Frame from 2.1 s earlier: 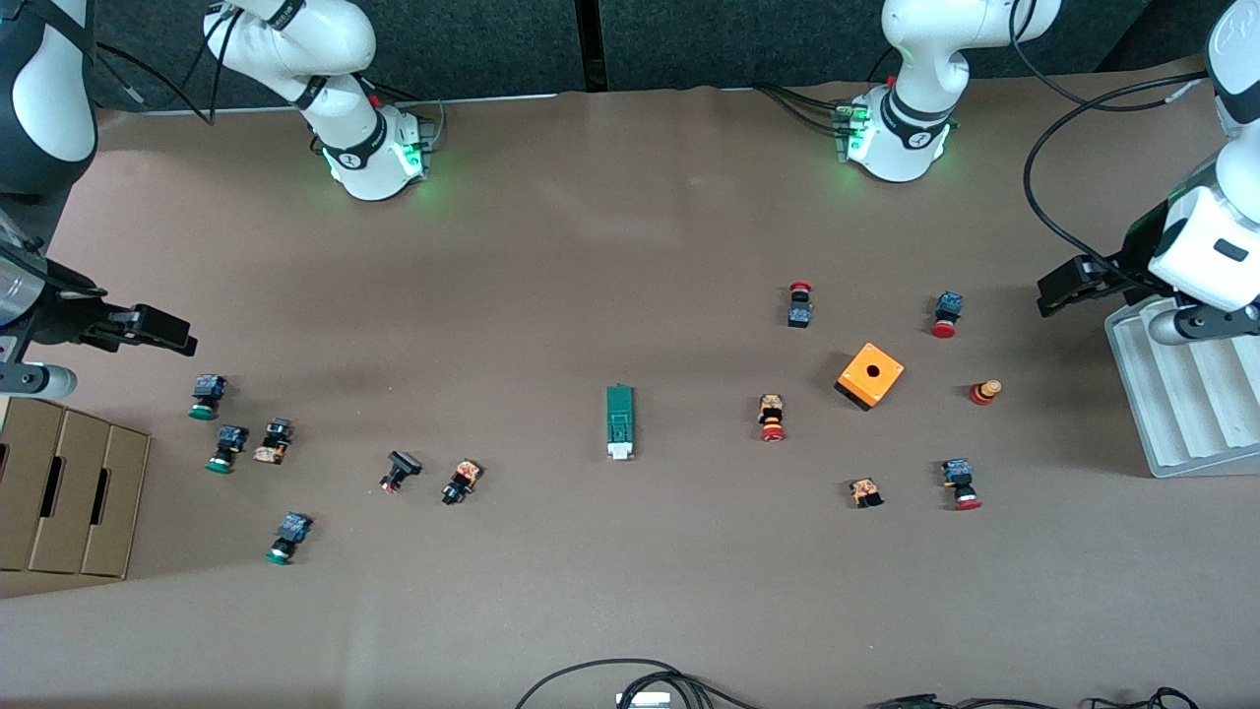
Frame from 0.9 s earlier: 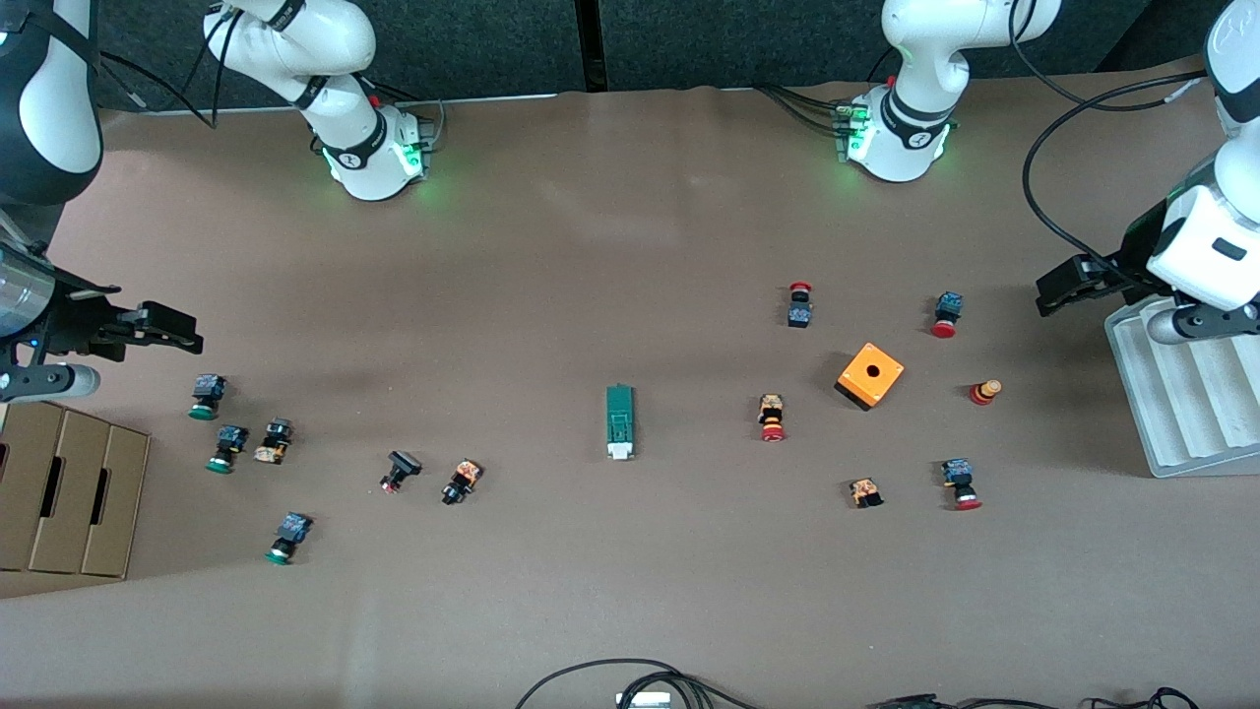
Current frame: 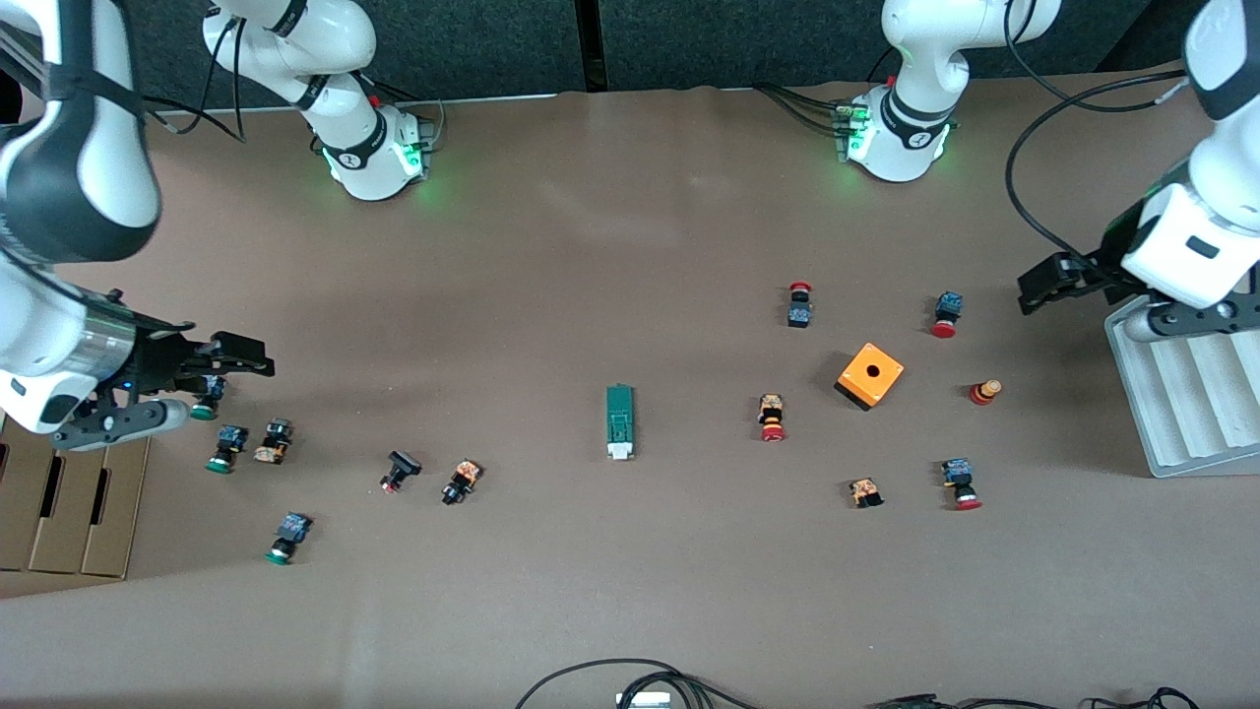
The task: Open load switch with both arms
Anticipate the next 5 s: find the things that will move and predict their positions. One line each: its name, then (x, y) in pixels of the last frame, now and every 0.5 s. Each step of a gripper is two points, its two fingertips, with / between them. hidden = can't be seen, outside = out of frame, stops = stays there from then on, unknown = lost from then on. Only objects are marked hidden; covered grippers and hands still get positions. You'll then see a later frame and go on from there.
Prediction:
robot's left gripper: (1028, 308)/(1107, 299) (960, 303)/(1039, 295) (883, 301)/(958, 288) (766, 309)/(834, 291) (678, 333)/(742, 316) (630, 324)/(688, 310) (609, 327)/(662, 314) (603, 327)/(654, 315) (604, 346)/(653, 339) (591, 381)/(641, 377) (597, 397)/(638, 395)
robot's right gripper: (209, 387)/(270, 371) (209, 399)/(273, 383) (201, 423)/(255, 385) (203, 443)/(240, 386) (226, 454)/(252, 389) (230, 455)/(254, 389) (240, 454)/(261, 388) (258, 454)/(276, 388) (252, 464)/(273, 398) (292, 477)/(314, 411) (365, 485)/(379, 420)

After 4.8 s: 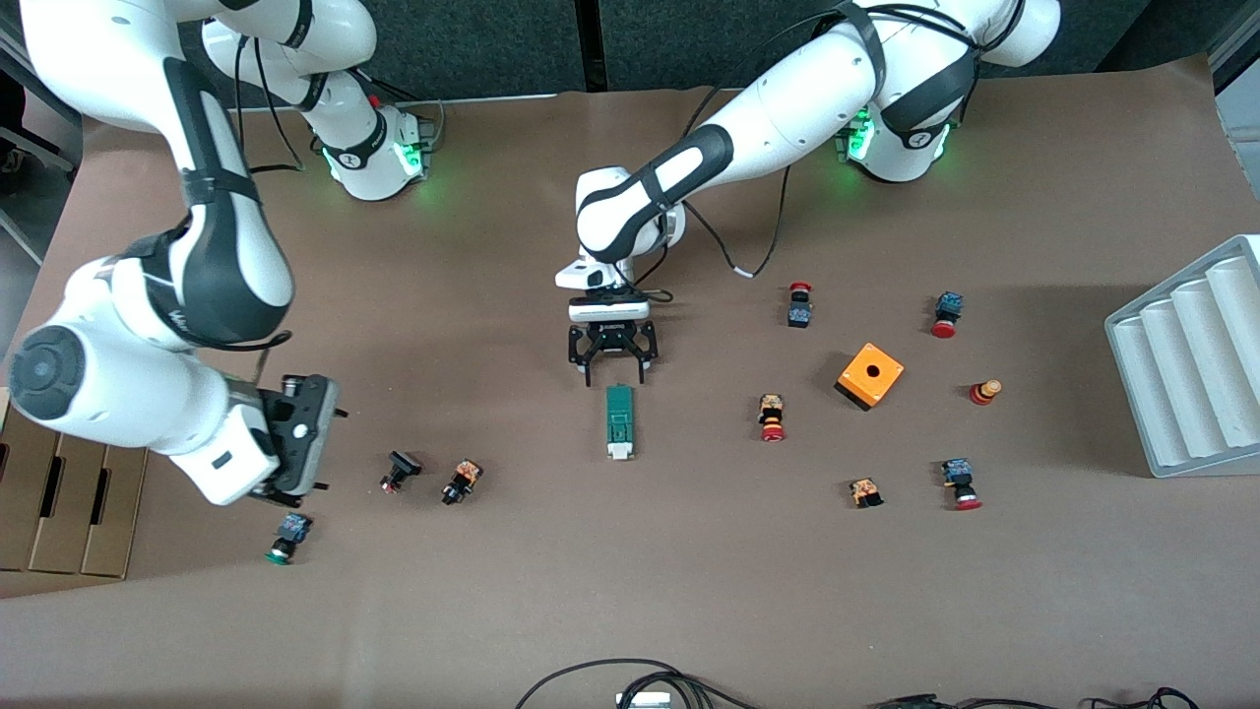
robot's right gripper: (324, 484)/(342, 419) (425, 487)/(433, 424) (478, 492)/(482, 432) (534, 487)/(535, 429) (566, 486)/(566, 430) (584, 482)/(584, 428) (596, 480)/(598, 427) (612, 478)/(613, 427) stops

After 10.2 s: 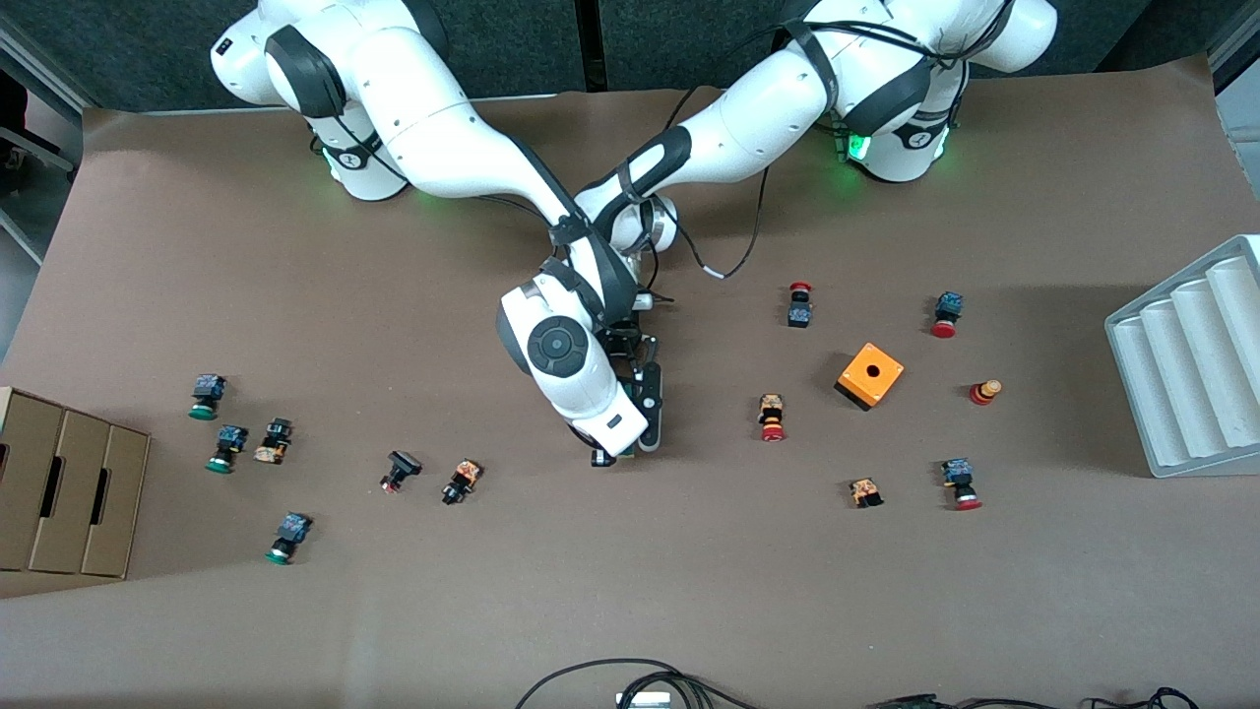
robot's right gripper: (614, 452)/(616, 429) (614, 447)/(616, 425) (615, 443)/(616, 421) (614, 441)/(616, 418) (614, 440)/(616, 418) (613, 438)/(615, 416) (617, 431)/(619, 408) (616, 429)/(619, 407) (617, 424)/(620, 401) stops

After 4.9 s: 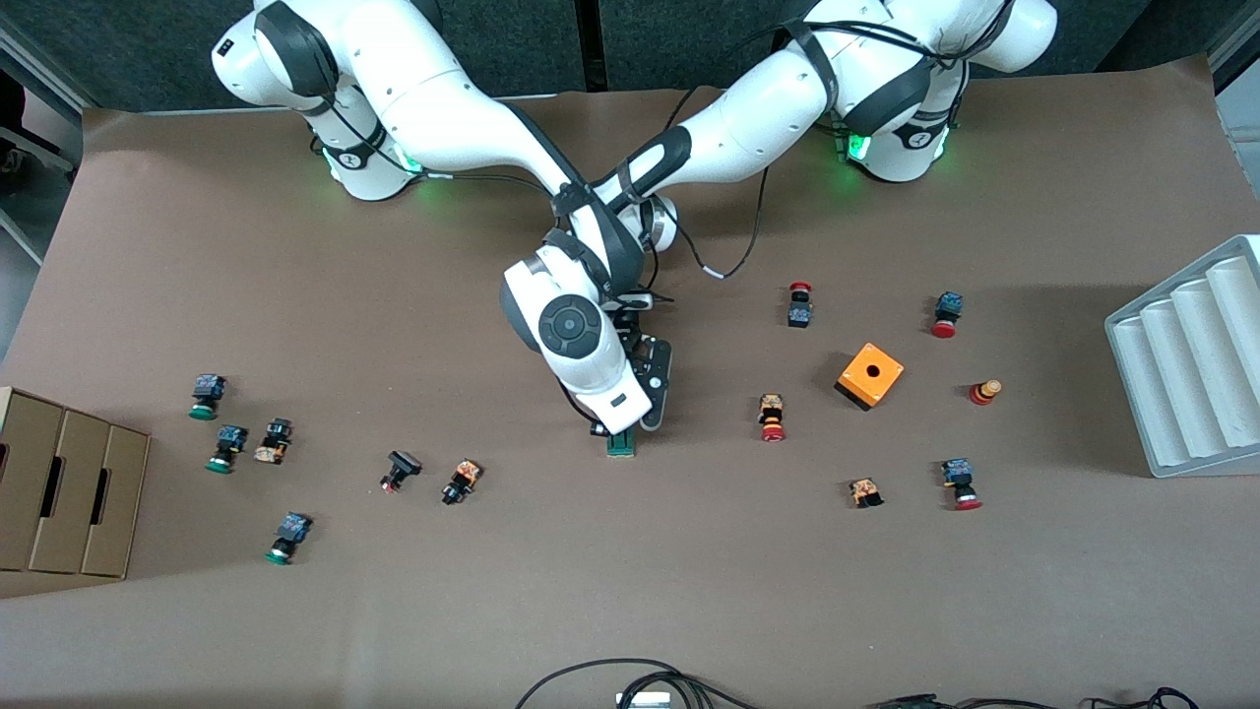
robot's right gripper: (614, 418)/(618, 395) (615, 414)/(620, 392) (615, 410)/(620, 388) (614, 408)/(620, 387) (614, 407)/(620, 386) (614, 409)/(620, 388) (614, 411)/(620, 390) (616, 410)/(622, 390) (619, 412)/(628, 383) (598, 418)/(616, 367) (494, 434)/(526, 380)

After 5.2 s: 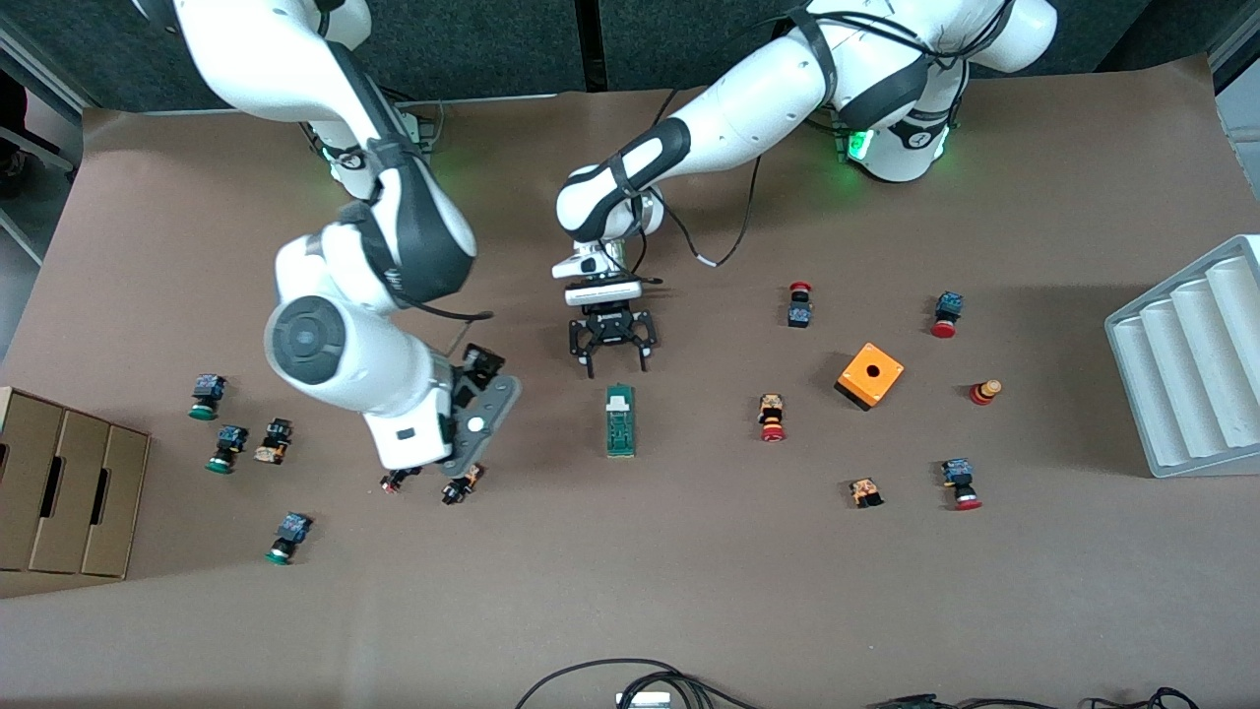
robot's left gripper: (594, 381)/(642, 374) (595, 368)/(643, 358) (597, 354)/(642, 348) (616, 351)/(658, 355) (641, 341)/(685, 361) (694, 338)/(753, 364) (789, 359)/(865, 374) (893, 362)/(971, 365) (932, 353)/(1011, 358) (978, 329)/(1057, 334) (977, 302)/(1055, 306)
robot's right gripper: (460, 440)/(496, 386) (357, 416)/(408, 365) (250, 413)/(306, 370) (126, 386)/(186, 351) (59, 390)/(127, 373) (47, 381)/(120, 379) (68, 377)/(140, 384) (76, 376)/(148, 381) (73, 358)/(145, 368) (82, 357)/(156, 360) (87, 355)/(161, 357)

